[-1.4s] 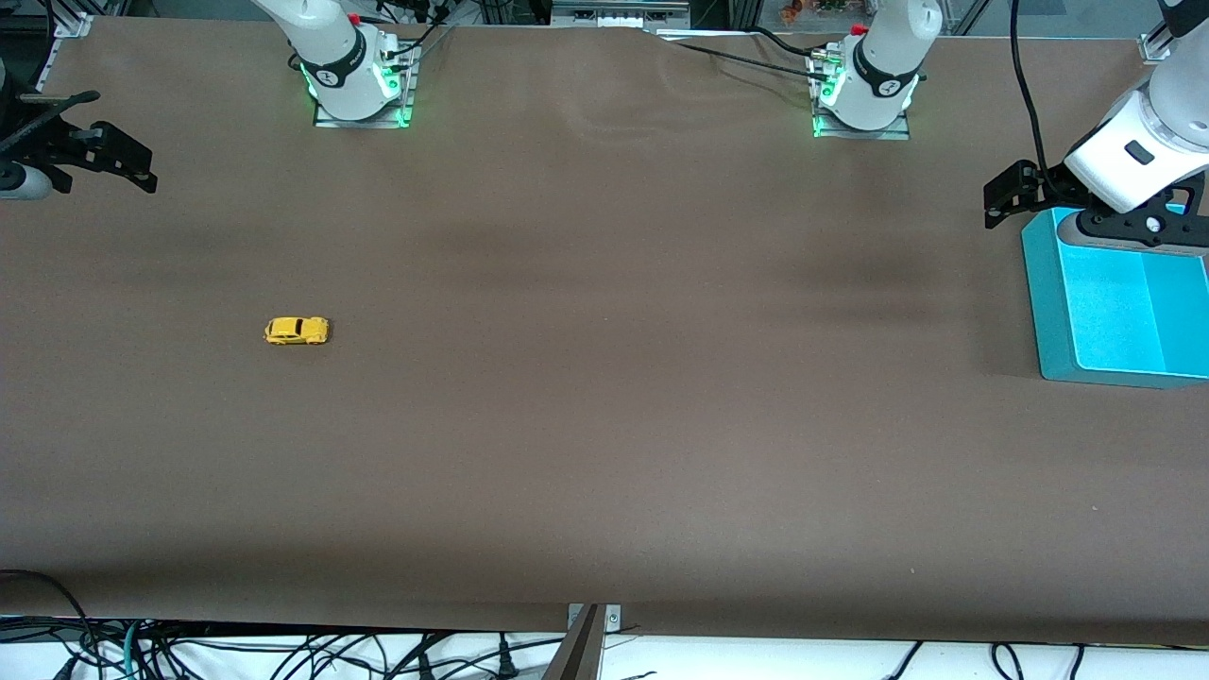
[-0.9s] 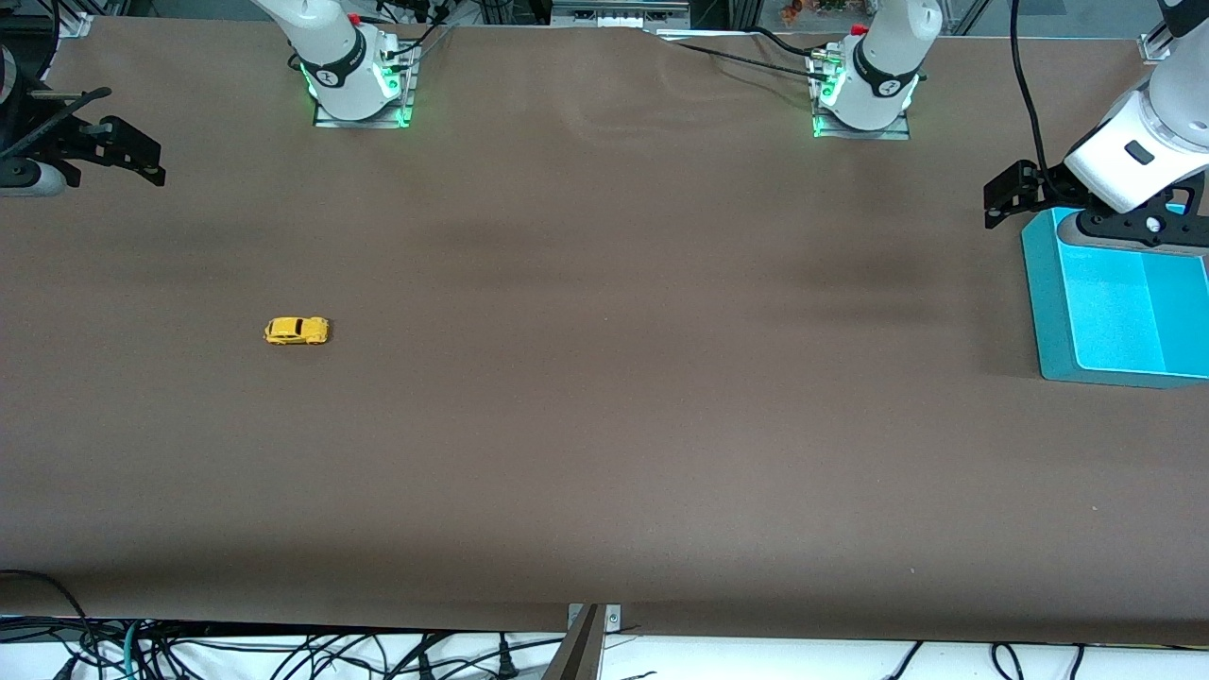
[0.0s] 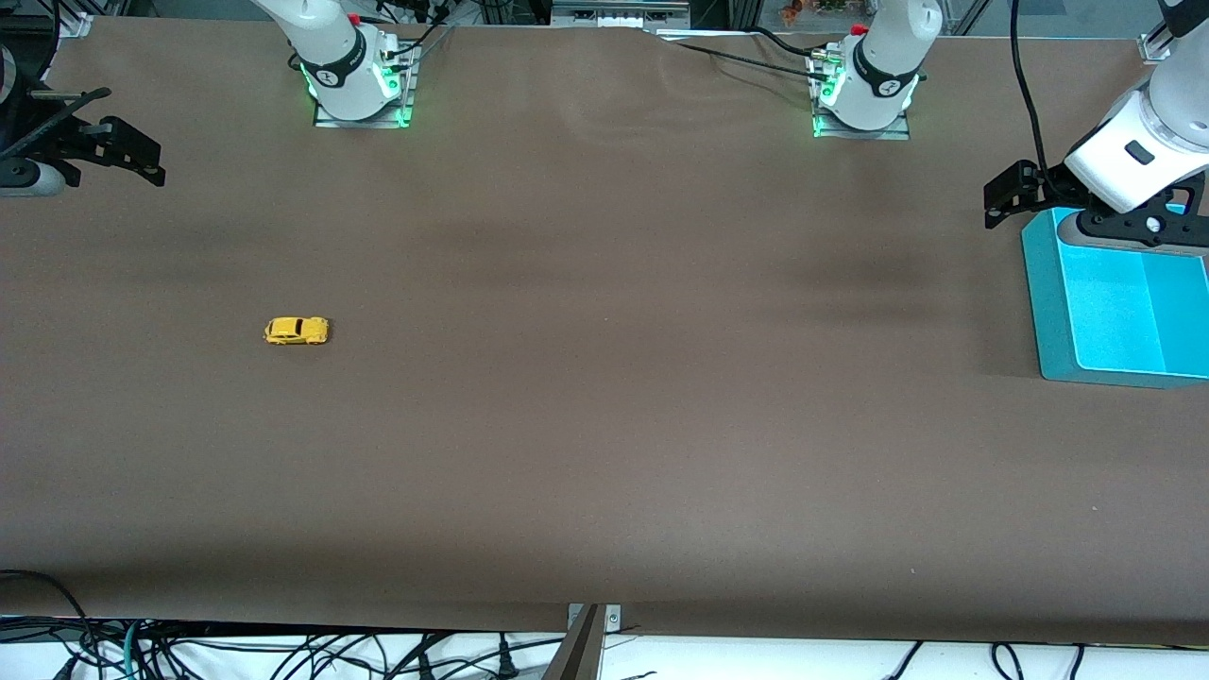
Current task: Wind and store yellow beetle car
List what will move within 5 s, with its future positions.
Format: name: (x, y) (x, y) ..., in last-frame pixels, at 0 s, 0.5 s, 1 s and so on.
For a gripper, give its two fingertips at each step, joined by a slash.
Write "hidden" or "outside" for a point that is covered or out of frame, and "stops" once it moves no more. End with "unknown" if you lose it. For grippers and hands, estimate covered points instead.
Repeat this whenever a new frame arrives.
robot's right gripper: (82, 180)/(158, 179) (82, 180)/(159, 179) (83, 180)/(159, 179) (83, 180)/(160, 179) (84, 181)/(161, 181) (136, 231)/(200, 247) (197, 263)/(240, 295) (238, 275)/(243, 324) (261, 287)/(255, 335) (273, 300)/(268, 343) (279, 305)/(274, 349)

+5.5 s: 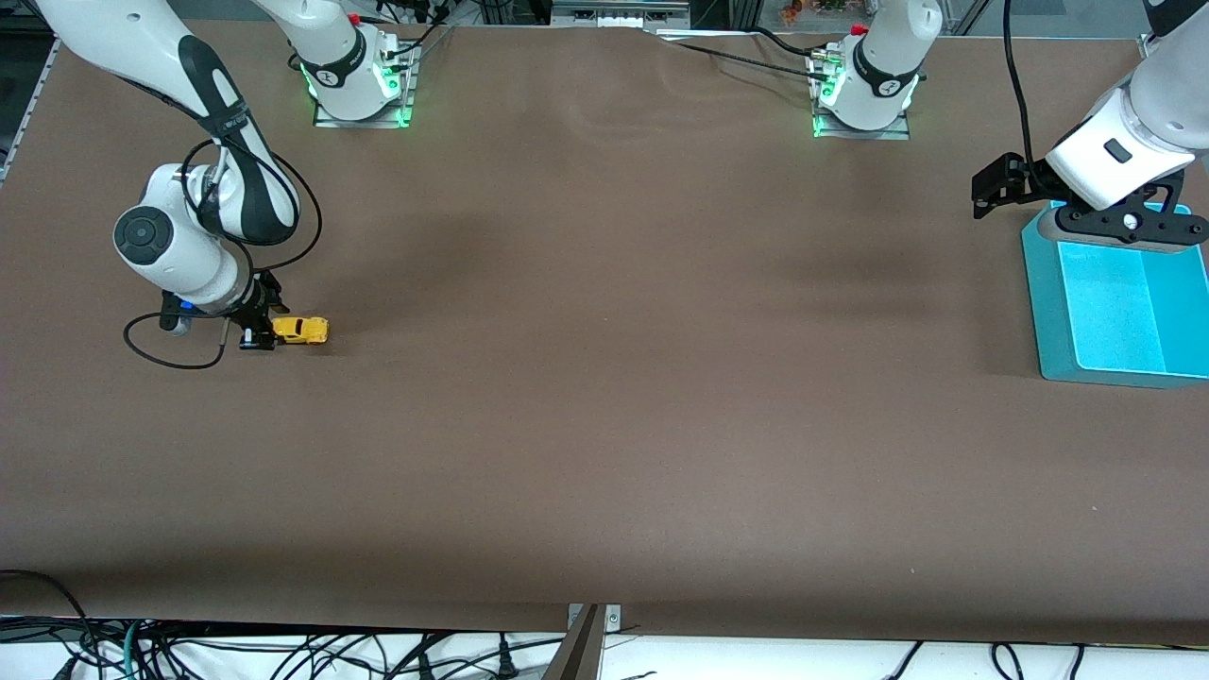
yellow beetle toy car: (297, 331) (297, 331) (296, 330) (289, 328) (265, 325) (240, 321) (214, 315) (234, 308) (296, 300) (415, 286) (602, 264)
robot's right gripper: (282, 312)/(279, 341) (284, 318)/(281, 338) (284, 318)/(281, 338) (276, 317)/(276, 337) (250, 314)/(249, 334) (223, 309)/(221, 329) (191, 301)/(191, 321) (187, 300)/(187, 322) (166, 282)/(166, 328) (168, 283)/(170, 333) (164, 269)/(168, 321)

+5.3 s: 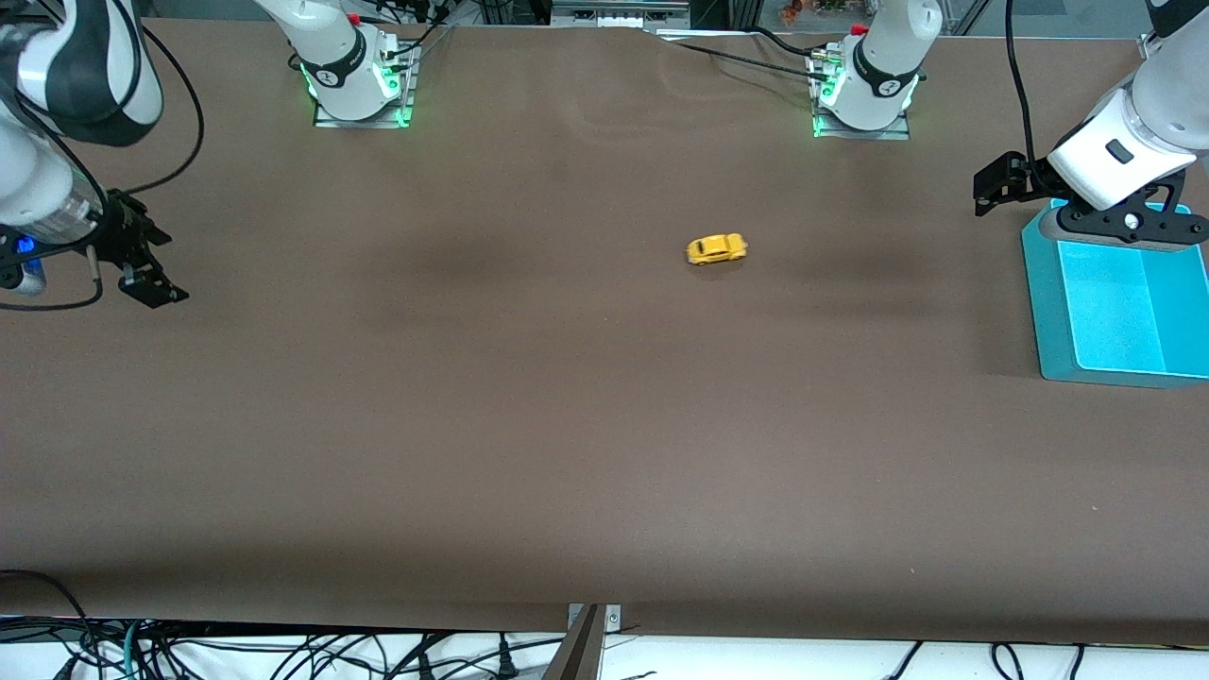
yellow beetle toy car: (716, 249) (758, 242) (800, 235) (807, 234) stops
robot's left gripper: (981, 208)/(1057, 217) (965, 202)/(1039, 213) (941, 177)/(1001, 206) (898, 177)/(937, 222) (852, 188)/(878, 235) (813, 197)/(828, 242) (809, 213)/(824, 256) (800, 216)/(812, 258) (802, 221)/(811, 253) (802, 225)/(809, 246) (813, 227)/(819, 248)
robot's right gripper: (166, 245)/(181, 296) (125, 188)/(176, 227) (115, 162)/(185, 183) (105, 185)/(172, 200) (96, 229)/(160, 238) (109, 237)/(176, 241) (102, 251)/(169, 256) (113, 252)/(181, 257) (109, 250)/(177, 260) (109, 230)/(181, 241) (113, 228)/(186, 238)

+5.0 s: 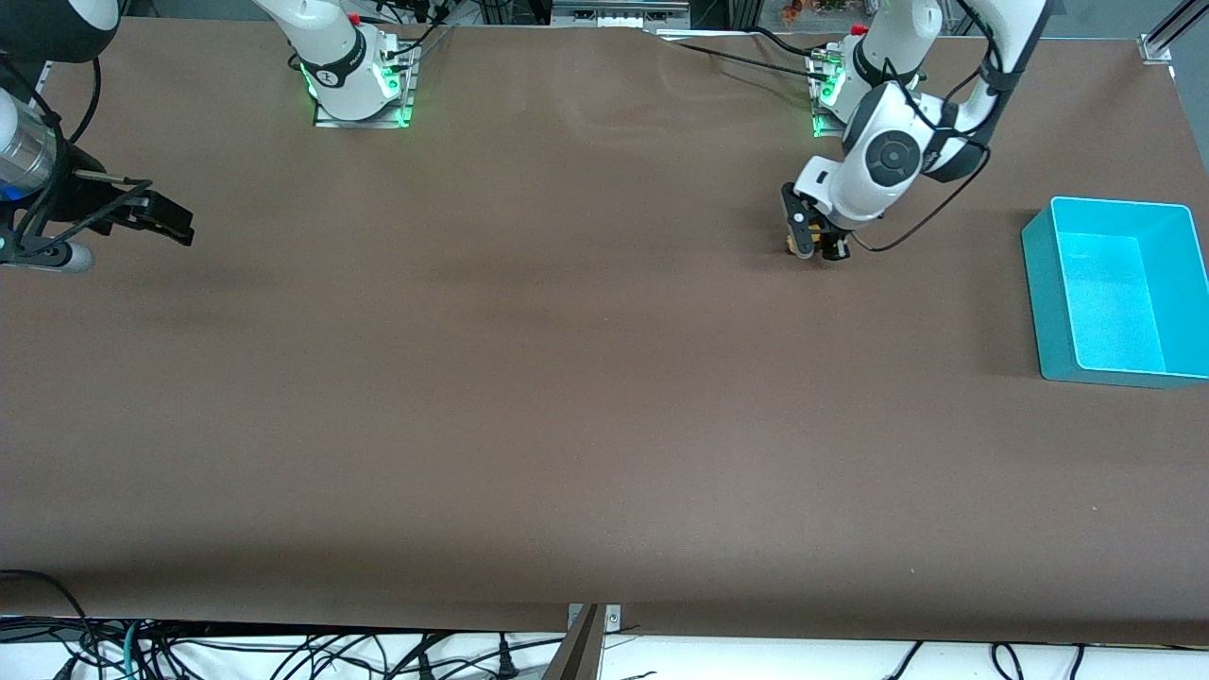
yellow beetle toy car: (816, 236) (921, 262) (1024, 284) (1109, 288) stops
robot's left gripper: (814, 227)/(821, 248) (896, 250)/(904, 275) (1030, 269)/(1037, 297) (1114, 272)/(1118, 298) (1116, 284)/(1117, 308) (1120, 277)/(1121, 318) (1177, 258)/(1181, 312) (1181, 255)/(1196, 317) (1087, 250)/(1114, 312) (1027, 227)/(1072, 286) (976, 225)/(1034, 270)

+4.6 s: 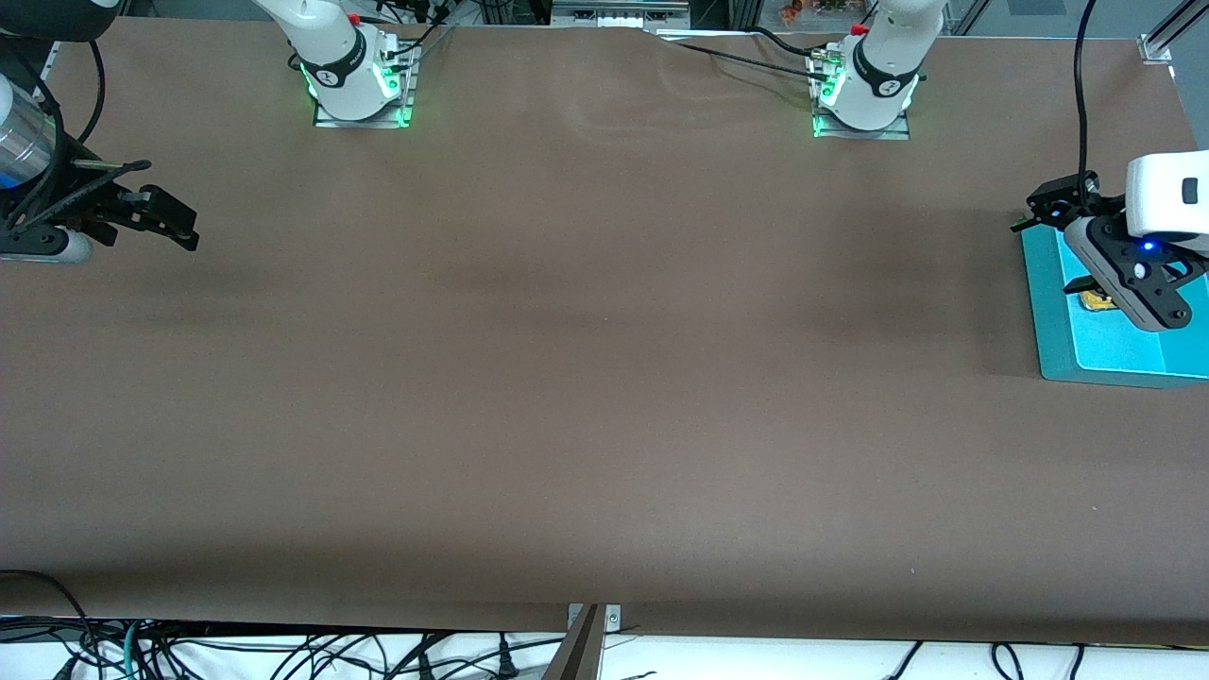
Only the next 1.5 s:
robot's left gripper: (1019, 227)/(1066, 283) (953, 219)/(1014, 260) (946, 223)/(1017, 243) (966, 218)/(1036, 228)

